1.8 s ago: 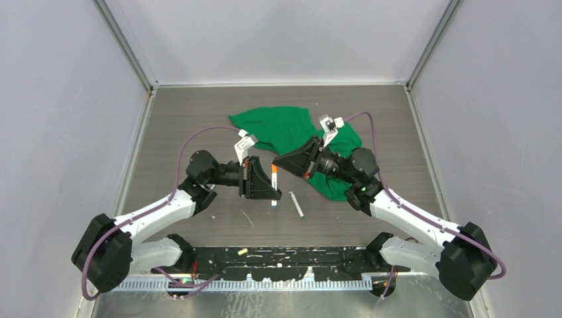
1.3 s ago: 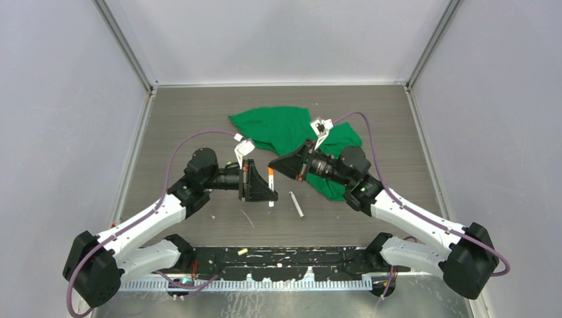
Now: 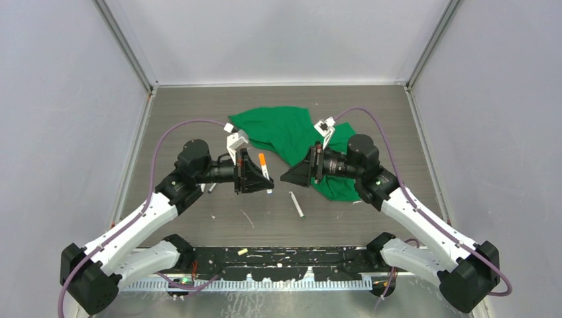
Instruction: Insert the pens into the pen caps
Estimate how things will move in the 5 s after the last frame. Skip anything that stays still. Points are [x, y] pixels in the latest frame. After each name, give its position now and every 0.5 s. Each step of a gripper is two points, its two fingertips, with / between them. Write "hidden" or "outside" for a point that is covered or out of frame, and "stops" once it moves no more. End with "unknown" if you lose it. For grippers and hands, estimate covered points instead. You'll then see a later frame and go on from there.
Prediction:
white pen with blue end: [266, 176] [273, 191] [274, 196] [274, 197] [276, 201] [274, 206] [271, 211] [261, 202] [251, 193] [241, 184] [221, 185]
orange pen cap: [262, 159] [272, 175] [274, 180] [275, 181] [277, 184] [273, 189] [270, 194] hidden hidden hidden hidden
robot's left gripper: [273, 182]/[274, 184] [279, 199]/[279, 201] [280, 203]/[280, 206] [280, 203]/[280, 206] [281, 206]/[281, 208] [279, 210]/[279, 212] [276, 214]/[276, 216] [274, 216]/[273, 218] [271, 194]/[272, 196] [243, 185]/[246, 186] [219, 189]/[222, 191]
robot's right gripper: [281, 178]/[288, 171] [275, 176]/[278, 165] [270, 179]/[271, 172] [270, 177]/[270, 175] [272, 181]/[272, 178] [269, 187]/[269, 184] [265, 192]/[265, 190] [268, 197]/[269, 194] [284, 177]/[294, 167] [299, 174]/[313, 161] [301, 182]/[315, 169]

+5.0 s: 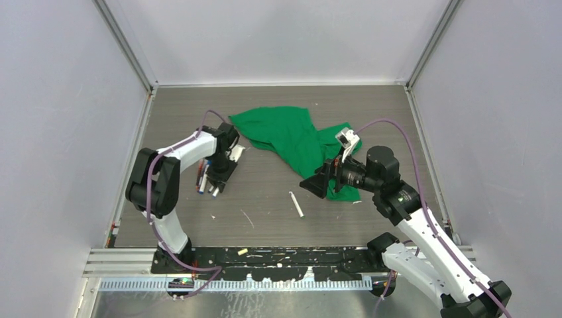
white pen with pale yellow end: [297, 204] [297, 204] [297, 204] [297, 204] [297, 198] [282, 170] [279, 169] [269, 169] [243, 164] [217, 158] [213, 157]
robot's left gripper: [218, 189]/[222, 191] [212, 184]/[224, 189] [216, 154]/[236, 159] [214, 151]/[235, 157] [224, 158]/[242, 162] [270, 180]/[279, 187] [279, 177]/[283, 180] [283, 176]/[284, 176] [252, 152]/[253, 153] [219, 162]/[220, 162] [216, 161]/[217, 162]
robot's right gripper: [301, 182]/[315, 170] [304, 185]/[319, 180] [295, 208]/[308, 202] [289, 201]/[297, 197] [296, 192]/[297, 192] [283, 161]/[283, 160] [279, 161]/[280, 160] [277, 164]/[278, 163] [278, 175]/[287, 162] [257, 256]/[261, 241] [242, 262]/[241, 246]

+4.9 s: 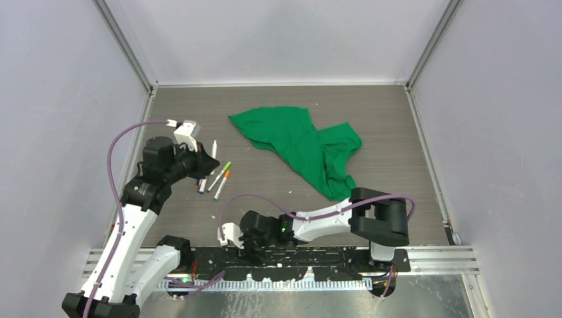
robot's right gripper: [243, 263]/[243, 247] [240, 257]/[239, 247] [248, 247]/[248, 243] [270, 224]/[270, 220] [273, 230]/[276, 219] [273, 237]/[283, 219] [279, 225]/[293, 211] [276, 214]/[291, 201] [262, 207]/[276, 201] [271, 219]/[279, 217] [272, 220]/[277, 219]

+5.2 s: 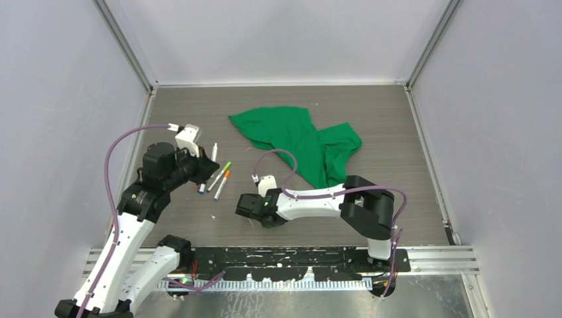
white pen with pale yellow end: [214, 160] [231, 167] [259, 184] [273, 188] [275, 184] [275, 181] stops
pale yellow pen cap: hidden [291, 167] [291, 154] [288, 149] [283, 155] [284, 156] [283, 155] [281, 156] stops
robot's left gripper: [216, 164]/[218, 164] [228, 168]/[229, 169] [268, 196]/[269, 197] [278, 193]/[278, 194] [280, 189]/[280, 190] [279, 187]/[280, 188] stops
robot's right gripper: [273, 220]/[277, 219] [284, 195]/[287, 195] [292, 145]/[294, 146] [286, 151]/[287, 150] [283, 153]/[284, 153] [285, 154]/[285, 153] [284, 154]/[285, 153] [281, 155]/[281, 154] [279, 161]/[280, 160] [279, 160]/[279, 158] [274, 161]/[276, 160]

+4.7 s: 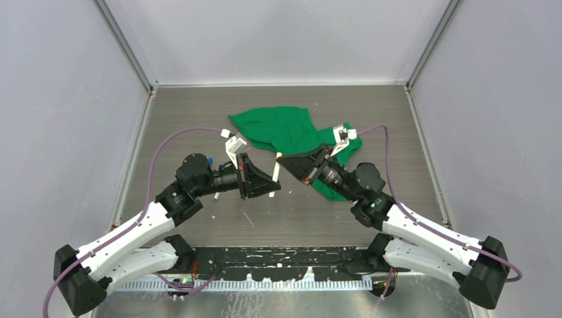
white pen with pale yellow end: [275, 177] [273, 180] [274, 185] [274, 187] [274, 187] [272, 185] [265, 163] [253, 174] [237, 182] [226, 189] [224, 193]
pale yellow pen cap: [278, 157] [277, 161] [278, 166] [278, 168] [279, 168] [277, 166] [267, 144] [257, 158] [243, 170] [234, 177] hidden
robot's left gripper: [279, 183]/[280, 184] [277, 184]/[278, 185] [278, 190]/[278, 191] [277, 191]/[277, 192] [277, 191]/[277, 192] [276, 193]/[276, 194] [271, 169]/[272, 170] [261, 173]/[262, 174] [235, 191]/[236, 192] [224, 196]/[227, 196] [216, 194]/[229, 194]
robot's right gripper: [277, 159]/[278, 158] [274, 163]/[276, 162] [276, 168]/[278, 167] [276, 171]/[277, 170] [276, 171]/[277, 171] [276, 175]/[278, 174] [279, 212]/[284, 209] [291, 174]/[313, 167] [308, 169]/[331, 164] stops

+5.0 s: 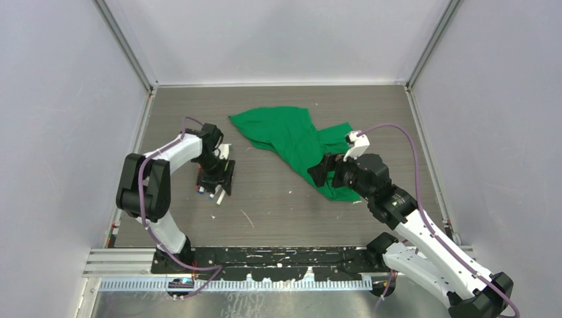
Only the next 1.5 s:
robot's left gripper: [215, 193]/[230, 193] [224, 152]/[245, 151] [161, 160]/[178, 145] [176, 156]/[200, 151]
robot's right gripper: [309, 169]/[331, 165] [306, 161]/[329, 160] [375, 141]/[398, 152] [378, 154]/[401, 164]

